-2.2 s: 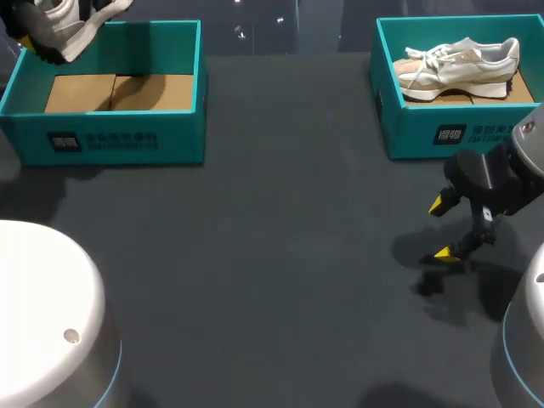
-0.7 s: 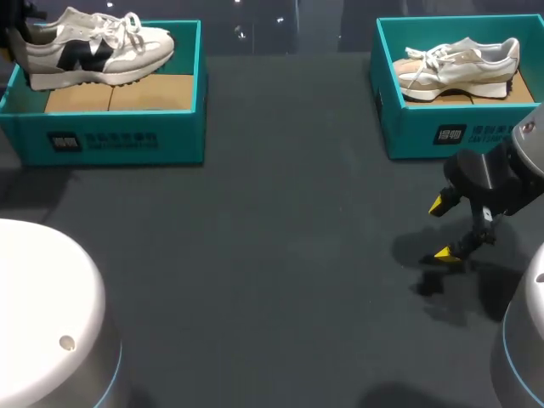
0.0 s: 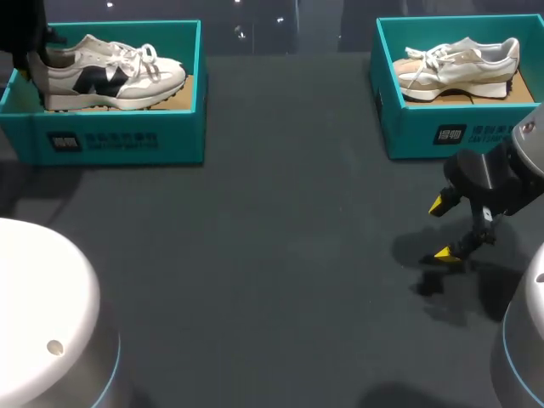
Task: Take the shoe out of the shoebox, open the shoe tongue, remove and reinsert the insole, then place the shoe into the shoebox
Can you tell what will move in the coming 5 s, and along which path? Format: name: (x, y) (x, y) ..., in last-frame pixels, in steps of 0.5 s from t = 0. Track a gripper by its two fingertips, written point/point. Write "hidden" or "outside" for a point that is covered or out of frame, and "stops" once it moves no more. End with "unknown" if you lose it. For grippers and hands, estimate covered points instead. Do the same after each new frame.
white and black sneaker: (109, 76) (114, 88) (118, 100) (118, 107) stops
robot's left gripper: (37, 83)/(29, 82) (41, 93)/(33, 91) (49, 107)/(42, 105) (49, 114)/(42, 113) (51, 121)/(43, 120) (56, 123)/(38, 121) (68, 108)/(32, 106) (56, 82)/(12, 81) (33, 52)/outside stops
robot's right gripper: (438, 260)/(433, 220) (438, 260)/(433, 220) (438, 260)/(433, 220) (438, 260)/(433, 220) (438, 260)/(433, 220) (438, 260)/(433, 220) (438, 260)/(433, 220) (439, 260)/(433, 220) (438, 260)/(433, 220) (438, 252)/(435, 213) (446, 165)/(460, 138)

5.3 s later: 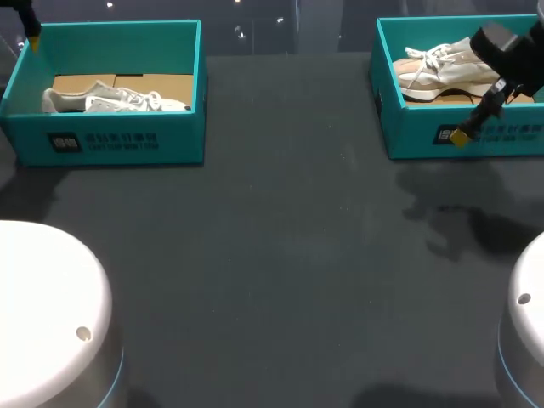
robot's right gripper: (453, 145)/(470, 123) (464, 125)/(491, 110) (480, 74)/(520, 67) (489, 59)/(532, 50) (493, 38)/(535, 26) (494, 31)/(538, 21) (488, 35)/(531, 27) (491, 45)/(533, 36) (495, 58)/(531, 51) (497, 66)/(528, 61) (501, 73)/(524, 70)

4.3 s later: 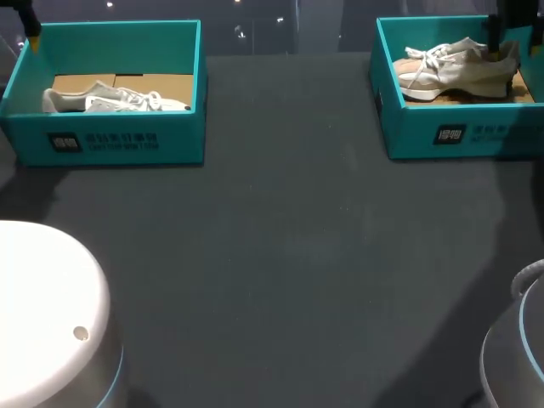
white and pink sneaker: (458, 71) (458, 71) (458, 71) (459, 62) (459, 54) (463, 41) (470, 22) (477, 3) (460, 2) (439, 8) (408, 43)
robot's right gripper: (498, 62)/(527, 57) (501, 70)/(526, 67) (500, 75)/(521, 73) (507, 75)/(515, 74) (513, 69)/(520, 69) (522, 41)/(530, 41) (528, 28)/(536, 27) outside outside (515, 7)/(525, 6) (479, 62)/(490, 61)

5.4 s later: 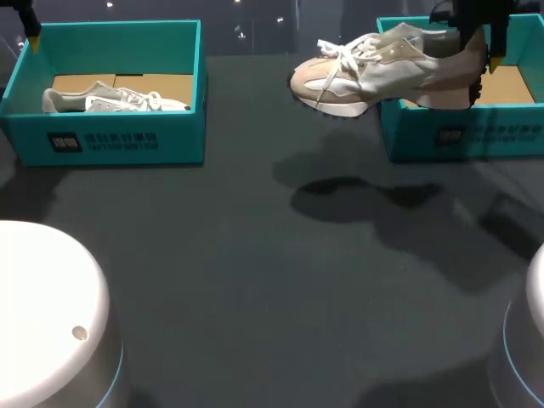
white and pink sneaker: (389, 71) (362, 112) (326, 179) (317, 205) (308, 229) (296, 246) (290, 258) (285, 262) stops
robot's right gripper: (475, 74)/(486, 73) (446, 109)/(457, 109) (414, 171)/(425, 171) (413, 175)/(423, 175) (390, 221)/(400, 221) (375, 242)/(384, 242) (369, 254)/(378, 255) (363, 257)/(372, 257) (350, 253)/(380, 253) (338, 237)/(387, 232) (359, 230)/(407, 224)

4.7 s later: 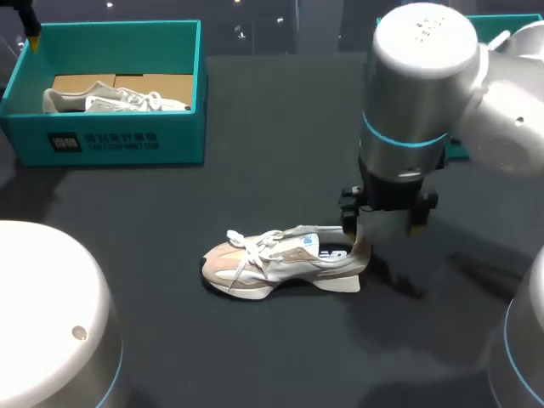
robot's right gripper: (355, 237)/(405, 232) (364, 230)/(409, 220) (393, 237)/(426, 222) (424, 244)/(438, 225) (430, 253)/(440, 226) (442, 256)/(444, 227) (434, 267)/(438, 232) (414, 273)/(418, 237) (393, 277)/(398, 240) (369, 279)/(374, 241) (353, 284)/(357, 246)

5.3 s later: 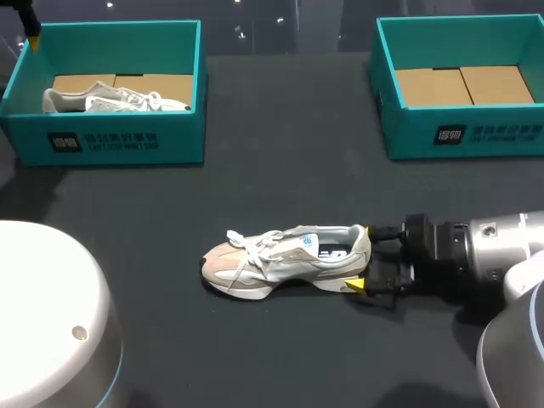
robot's left gripper: (31, 49)/outside (31, 49)/outside (31, 49)/outside (31, 49)/outside (40, 51)/outside (80, 56)/(33, 72) (106, 66)/(72, 93) (120, 80)/(108, 109) (162, 105)/(179, 131) (156, 114)/(192, 137) (187, 169)/(235, 187)
robot's right gripper: (346, 285)/(350, 247) (334, 284)/(337, 246) (330, 282)/(331, 247) stops

